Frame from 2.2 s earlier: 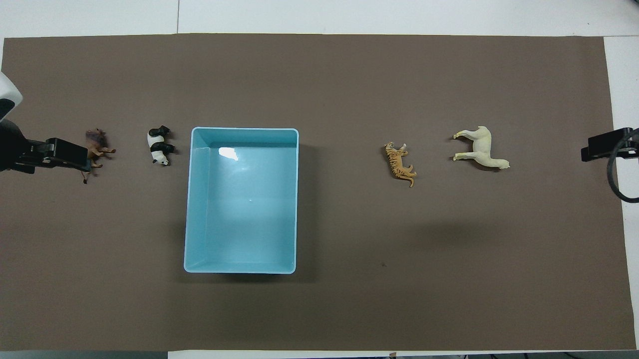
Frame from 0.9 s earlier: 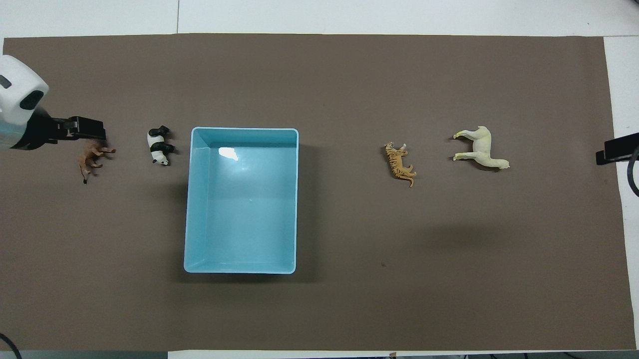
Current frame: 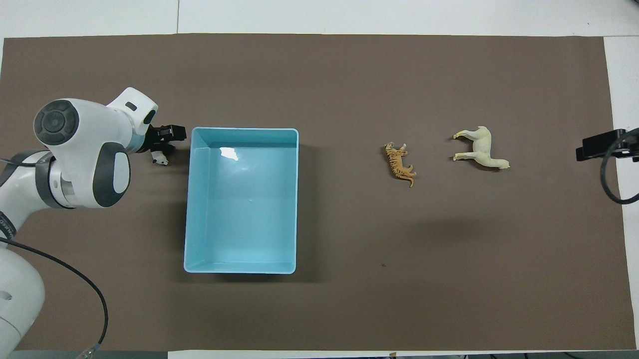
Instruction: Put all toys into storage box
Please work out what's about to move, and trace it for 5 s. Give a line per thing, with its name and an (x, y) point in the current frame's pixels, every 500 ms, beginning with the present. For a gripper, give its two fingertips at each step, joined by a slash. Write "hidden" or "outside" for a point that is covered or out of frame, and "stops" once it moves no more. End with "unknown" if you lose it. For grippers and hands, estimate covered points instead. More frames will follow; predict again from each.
black and white toy panda: (160, 146) (160, 146) (160, 146) (143, 138) (193, 167) (231, 197) (235, 205) (235, 205) (235, 205) hidden (218, 206)
cream toy llama: (481, 149) (481, 149) (481, 149) (481, 149) (481, 149) (481, 149) (480, 142) (415, 143) (283, 171) hidden hidden
robot's left gripper: (179, 135)/(146, 141) (178, 139)/(146, 145) (168, 141)/(152, 144) (140, 126)/(123, 131) (209, 165)/(191, 171) (202, 158)/(161, 170) (97, 133)/(53, 135) (100, 121)/(62, 123) (104, 132)/(68, 136) (106, 133)/(72, 136) (108, 133)/(77, 136)
robot's right gripper: (631, 153)/(579, 153) (547, 133)/(505, 135) (514, 132)/(477, 135) (502, 136)/(467, 139) (495, 140)/(462, 144) (487, 139)/(464, 143) (482, 136)/(470, 138) (407, 120)/(406, 120) (258, 174)/(257, 174) (261, 202)/(241, 195) (280, 202)/(240, 187)

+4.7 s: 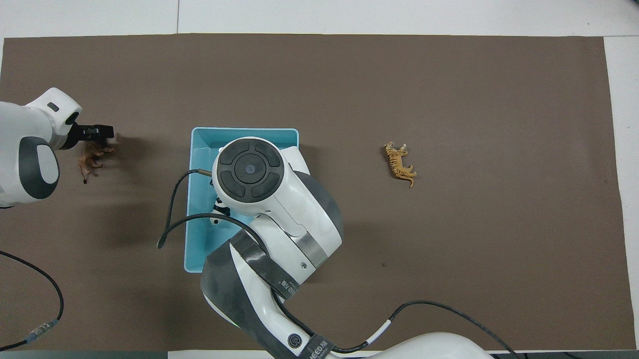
brown toy lion: (96, 153) (96, 153) (93, 150) (99, 146) (199, 186) (233, 194) stops
orange striped toy tiger: (400, 164) (400, 164) hidden (400, 164) (400, 164) (400, 164) hidden hidden hidden (241, 206) (241, 206)
robot's left gripper: (108, 133)/(75, 136) (104, 133)/(85, 135) (103, 132)/(88, 134) (118, 132)/(101, 139) (210, 164)/(191, 174) (196, 154)/(158, 174) (126, 170)/(77, 177) (118, 176)/(67, 179) (115, 177)/(65, 177) (114, 177)/(63, 177) (119, 165)/(70, 166)
robot's right gripper: (270, 201)/(236, 188) (319, 179)/(279, 170) (413, 127)/(375, 128) (416, 146)/(381, 151) (416, 154)/(383, 161) (403, 160)/(389, 162) (400, 153)/(388, 155) (275, 160)/(261, 157) (250, 199)/(226, 191) (318, 158)/(276, 138) (491, 87)/(449, 86)

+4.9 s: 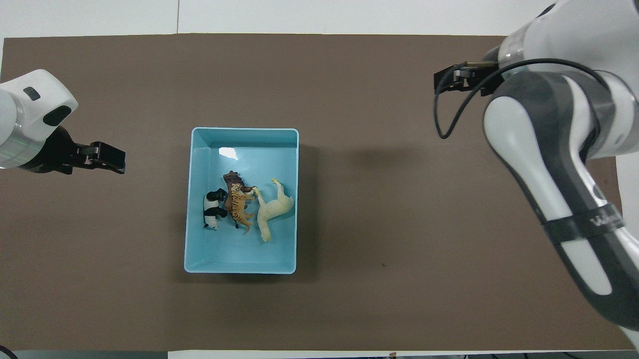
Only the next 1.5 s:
robot's right gripper: (476, 90)/(433, 88) (571, 110)/(522, 114) (629, 154)/(573, 156) (622, 151)/(567, 153)

